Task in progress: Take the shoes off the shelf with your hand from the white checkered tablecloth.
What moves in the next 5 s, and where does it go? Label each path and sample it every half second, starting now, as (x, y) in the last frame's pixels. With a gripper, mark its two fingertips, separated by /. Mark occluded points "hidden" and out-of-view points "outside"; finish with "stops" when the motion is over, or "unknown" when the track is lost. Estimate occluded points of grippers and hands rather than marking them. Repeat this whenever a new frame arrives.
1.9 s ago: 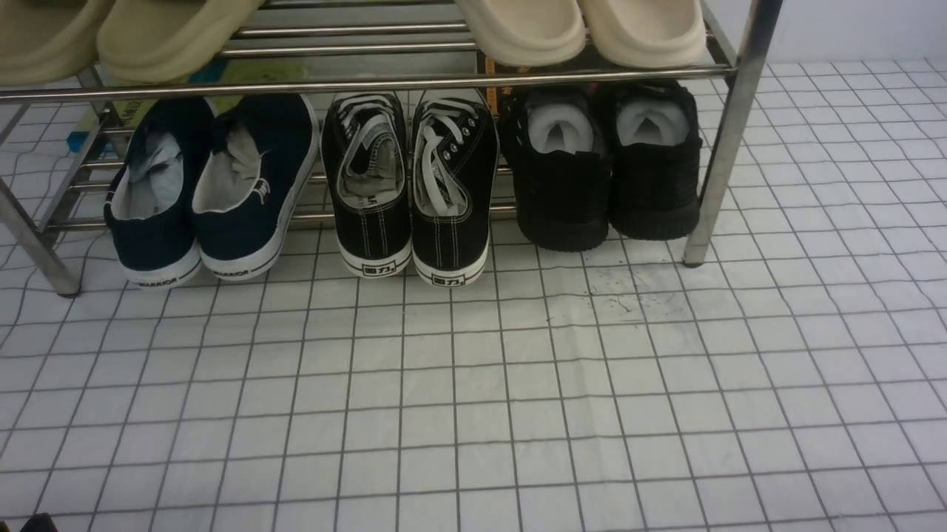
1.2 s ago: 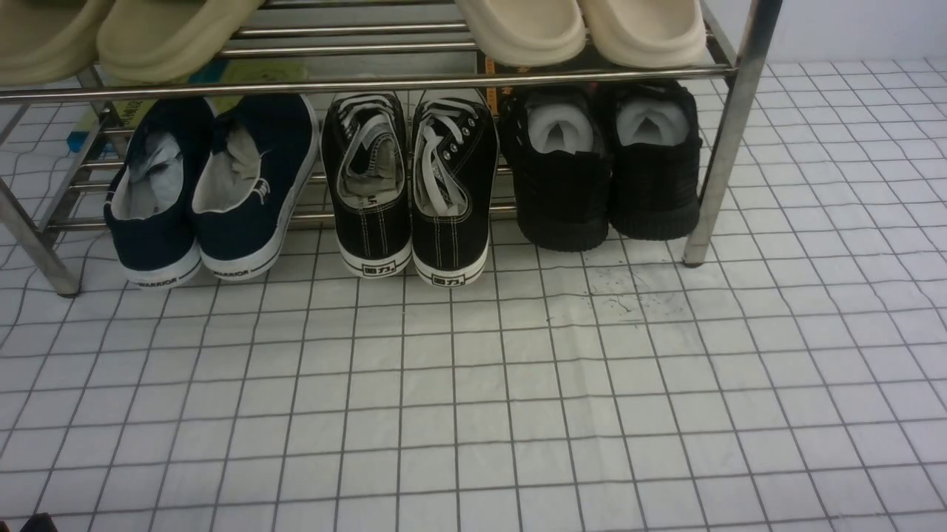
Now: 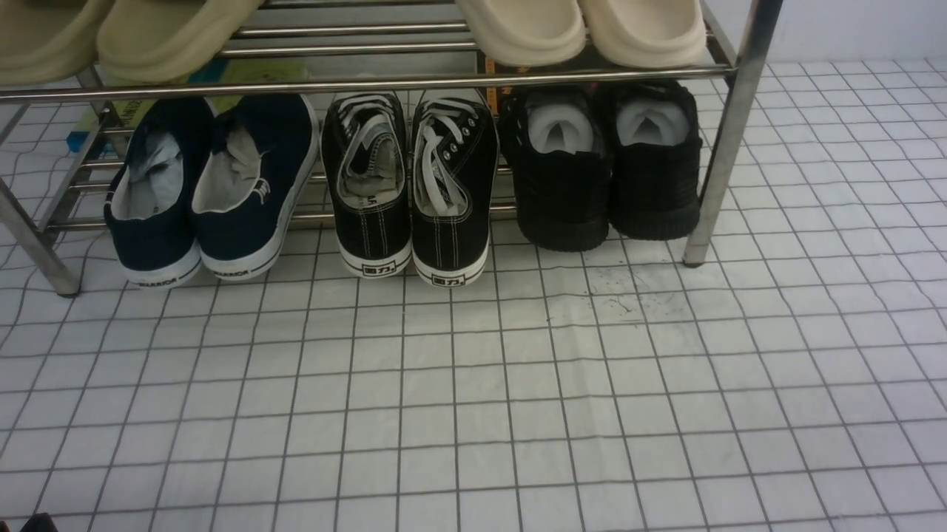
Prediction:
black knit sneaker: (555, 163) (555, 163) (555, 163) (555, 166) (555, 168) (582, 191) (621, 240) (678, 359) (626, 318) (577, 299) (543, 327)
robot's right gripper: outside (768, 365)/(769, 364) (566, 200)/(578, 194) (530, 168)/(564, 144) (544, 187)/(554, 179) (591, 201)/(594, 199) (629, 212)/(632, 210) (659, 327)/(662, 325) (605, 326)/(608, 322) (548, 257)/(550, 254) (517, 336)/(523, 330)

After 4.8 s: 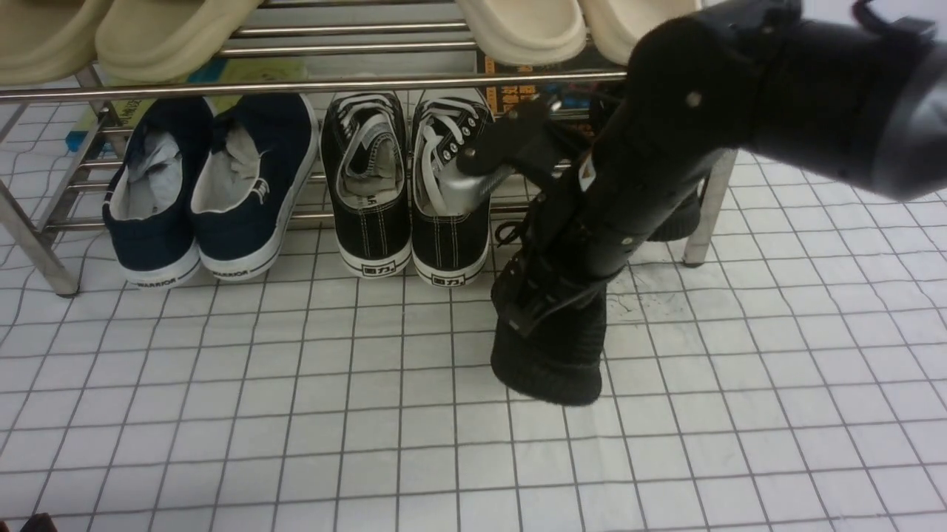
black knit sneaker: (550, 307) (533, 358) stops
black knit sneaker: (650, 157) (650, 157) (650, 157) (650, 157) (650, 157) (650, 160) (650, 160) (657, 165) (680, 193) (763, 316) (725, 326)
robot's right gripper: (533, 297)/(536, 294) (509, 367)/(538, 337) (613, 163)/(614, 163) (622, 152)/(667, 135) (601, 167)/(649, 143) (614, 158)/(655, 135) (597, 181)/(649, 152) (629, 188)/(632, 186) (652, 160)/(656, 159) (750, 298)/(755, 297) (713, 314)/(717, 313)

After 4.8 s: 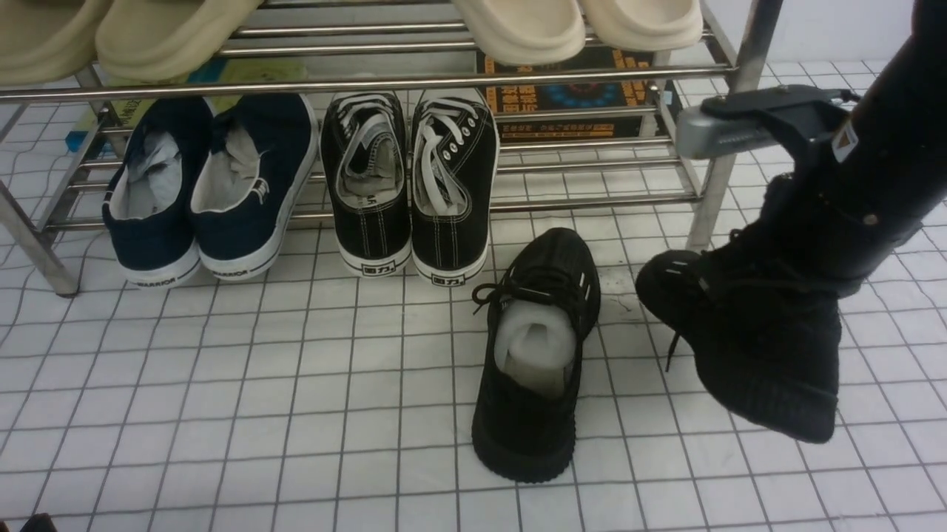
black knit sneaker: (747, 334) (706, 331) (677, 356) (663, 368) stops
robot's right gripper: (741, 323)/(745, 321) (678, 314)/(683, 312) (611, 365)/(645, 361) (684, 307)/(692, 305) outside outside outside outside outside stops

